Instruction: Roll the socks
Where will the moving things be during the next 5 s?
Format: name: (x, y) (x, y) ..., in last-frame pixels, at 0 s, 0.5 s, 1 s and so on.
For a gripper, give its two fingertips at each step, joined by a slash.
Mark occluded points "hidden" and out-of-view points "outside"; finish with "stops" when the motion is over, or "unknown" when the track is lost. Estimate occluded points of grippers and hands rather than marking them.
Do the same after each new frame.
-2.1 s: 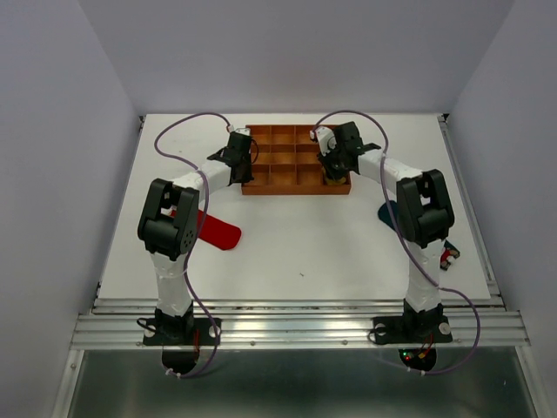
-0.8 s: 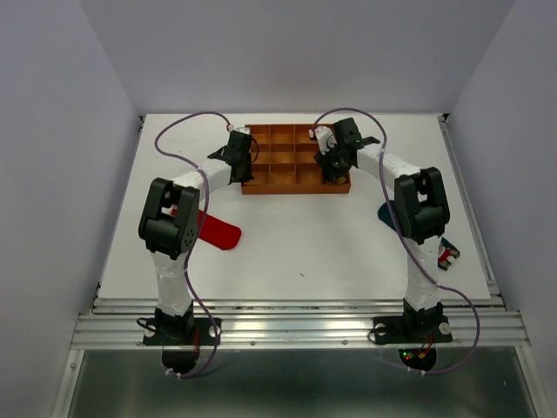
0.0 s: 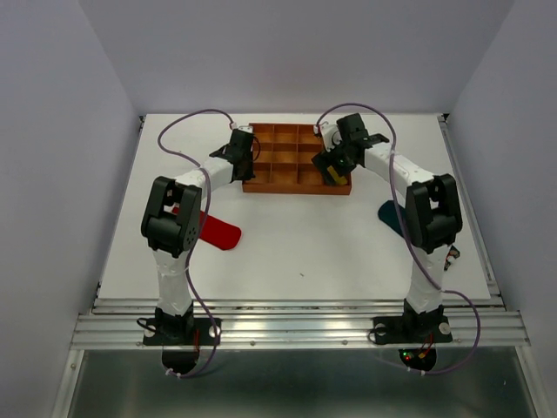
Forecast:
dark green Christmas sock: (418, 234) (418, 234) (418, 234) (418, 234) (418, 234) (404, 234) (340, 240) (303, 245) (304, 247) (300, 248) (286, 248)
robot's left gripper: (245, 176)/(245, 176) (245, 175)/(246, 175) (230, 176)/(255, 175) (218, 165)/(246, 155) (218, 217)/(244, 206) (225, 217)/(250, 206) (234, 226)/(260, 218) (246, 238)/(270, 230) (265, 236)/(289, 229) (275, 217)/(299, 211) (276, 211)/(301, 207)
robot's right gripper: (323, 182)/(342, 167) (330, 160)/(356, 151) (343, 153)/(372, 153) (366, 164)/(395, 175) (393, 201)/(415, 218) (387, 209)/(408, 227) (309, 223)/(328, 239) (290, 214)/(311, 228) (312, 224)/(335, 235) (300, 253)/(323, 259) (276, 271)/(299, 271)

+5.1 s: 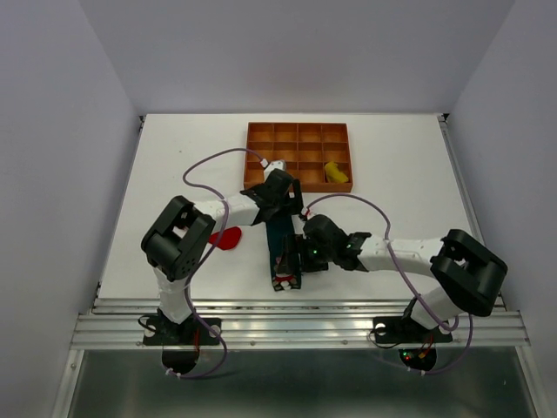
robot's left gripper: (276, 211)/(300, 207) (264, 197)/(290, 192) (252, 241)/(275, 235) (262, 247)/(279, 243) (271, 244)/(281, 242) (267, 243)/(282, 240) (243, 241)/(263, 234) (233, 249)/(252, 240) (253, 258)/(268, 254) (257, 265)/(269, 261) (266, 261)/(270, 261)
robot's right gripper: (278, 270)/(302, 268) (287, 294)/(304, 271) (293, 292)/(302, 266) (291, 291)/(296, 272) (291, 288)/(294, 277) (289, 283)/(289, 281) (275, 280)/(276, 279) (282, 280)/(282, 280) (280, 278)/(281, 277) (282, 273)/(283, 273) (282, 273)/(283, 273)

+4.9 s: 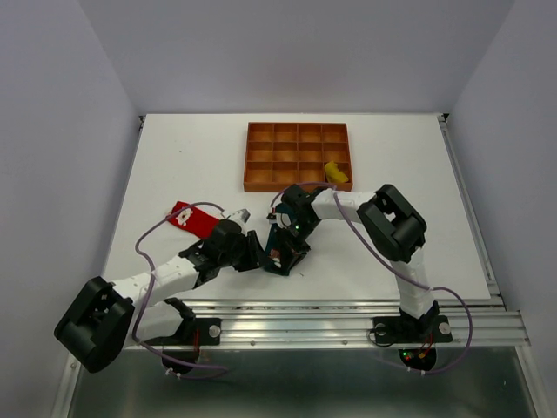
dark green Christmas sock: (281, 239) (282, 239) (284, 232) (285, 230) (285, 230) (283, 229) (280, 228) (278, 228) (273, 227) (269, 228) (264, 242)
robot's left gripper: (263, 262)/(271, 261) (270, 260)/(270, 260) (274, 253)/(274, 253) (273, 254)/(273, 254) (272, 254)/(272, 254) (272, 254)/(272, 254) (272, 253)/(272, 253) (272, 253)/(272, 253) (271, 253)/(271, 253) (260, 250)/(265, 248) (241, 253)/(254, 245)
robot's right gripper: (282, 273)/(283, 273) (280, 272)/(284, 271) (286, 257)/(295, 250) (282, 277)/(288, 266) (277, 275)/(283, 264) (277, 270)/(284, 258) (278, 266)/(285, 253) (279, 263)/(287, 249) (277, 259)/(283, 248) (276, 255)/(277, 255) (276, 278)/(276, 278)

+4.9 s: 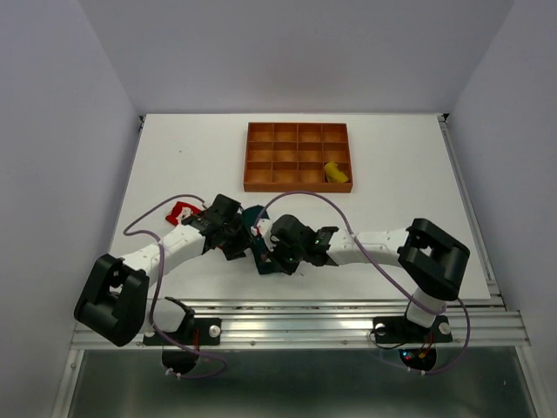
dark green Christmas sock: (264, 239) (268, 251) (270, 258) (271, 258) (269, 257) (268, 256) (267, 251) (264, 243) stops
robot's left gripper: (245, 254)/(256, 247) (236, 251)/(249, 242) (251, 265)/(266, 261) (258, 280)/(274, 277) (252, 283)/(267, 279) (259, 282)/(266, 280) (260, 275)/(260, 275) (256, 264)/(256, 264) (258, 262)/(258, 262) (256, 264)/(256, 264) (255, 267)/(255, 267)
robot's right gripper: (275, 271)/(275, 270) (277, 287)/(277, 287) (278, 287)/(278, 287) (276, 287)/(276, 287) (276, 286)/(276, 286) (273, 283)/(273, 283) (270, 279)/(276, 278) (275, 268)/(285, 256) (265, 271)/(271, 251) (265, 277)/(270, 257) (264, 277)/(267, 259)

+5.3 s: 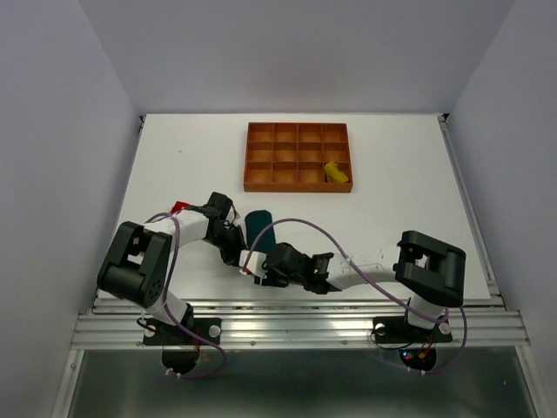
dark green Christmas sock: (262, 241) (264, 242) (267, 243) (269, 243) (272, 241) (272, 241) (273, 241) (273, 241) (273, 241) (279, 245) (281, 247)
robot's left gripper: (255, 267)/(255, 267) (249, 270)/(259, 264) (233, 244)/(250, 233) (232, 252)/(248, 241) (248, 260)/(263, 252) (249, 260)/(261, 254) (254, 258)/(262, 254) (260, 253)/(260, 253) (260, 256)/(260, 256) (264, 262)/(264, 262) (262, 264)/(262, 264)
robot's right gripper: (266, 275)/(267, 264) (263, 275)/(264, 272) (264, 277)/(265, 275) (268, 268)/(269, 267) (268, 266)/(270, 266) (268, 266)/(270, 267) (269, 266)/(270, 266) (265, 260)/(275, 257) (257, 271)/(270, 249) (263, 280)/(273, 254) (270, 288)/(276, 263)

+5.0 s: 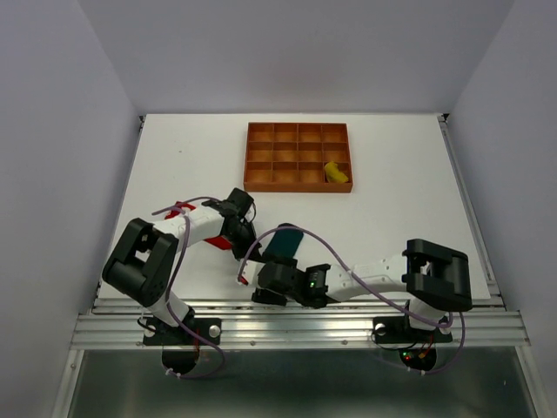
robot's left gripper: (262, 264)/(262, 264) (262, 265)/(262, 265) (262, 266)/(262, 266) (262, 266)/(262, 266) (263, 266)/(263, 266) (258, 261)/(262, 258) (247, 232)/(259, 226) (242, 235)/(255, 228) (258, 247)/(270, 241) (264, 253)/(276, 249) (270, 252)/(275, 250)
robot's right gripper: (270, 288)/(276, 263) (272, 286)/(276, 264) (271, 287)/(274, 268) (271, 286)/(273, 270) (273, 280)/(274, 274) (268, 275)/(270, 270) (267, 269)/(270, 266) (274, 265)/(276, 264) (277, 264)/(279, 264) stops

